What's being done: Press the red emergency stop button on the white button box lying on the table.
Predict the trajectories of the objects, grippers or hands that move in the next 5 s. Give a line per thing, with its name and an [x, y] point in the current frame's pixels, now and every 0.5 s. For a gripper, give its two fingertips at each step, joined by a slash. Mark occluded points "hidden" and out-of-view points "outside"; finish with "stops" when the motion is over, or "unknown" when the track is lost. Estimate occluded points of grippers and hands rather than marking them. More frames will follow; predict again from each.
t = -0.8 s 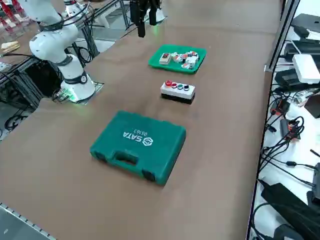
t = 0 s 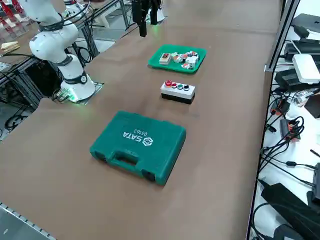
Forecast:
gripper: [143, 36]/[154, 25] [144, 39]/[155, 28] [145, 41]/[155, 29] [149, 43]/[153, 39] [151, 41]/[152, 41] [152, 41]/[152, 41] [170, 54]/[170, 53] [175, 65]/[175, 65] [171, 76]/[172, 76] [169, 77]/[169, 77] [167, 80]/[167, 79]

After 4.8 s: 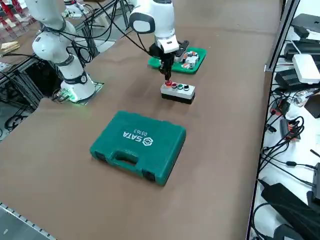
gripper: [168, 79]/[168, 78] [167, 80]/[168, 80] [168, 82]/[168, 82] [168, 82]/[168, 82] [168, 82]/[168, 82] [169, 83]/[169, 83] [169, 83]/[169, 82] [168, 76]/[168, 75] [166, 58]/[169, 54] [158, 42]/[170, 32] [148, 30]/[160, 20]

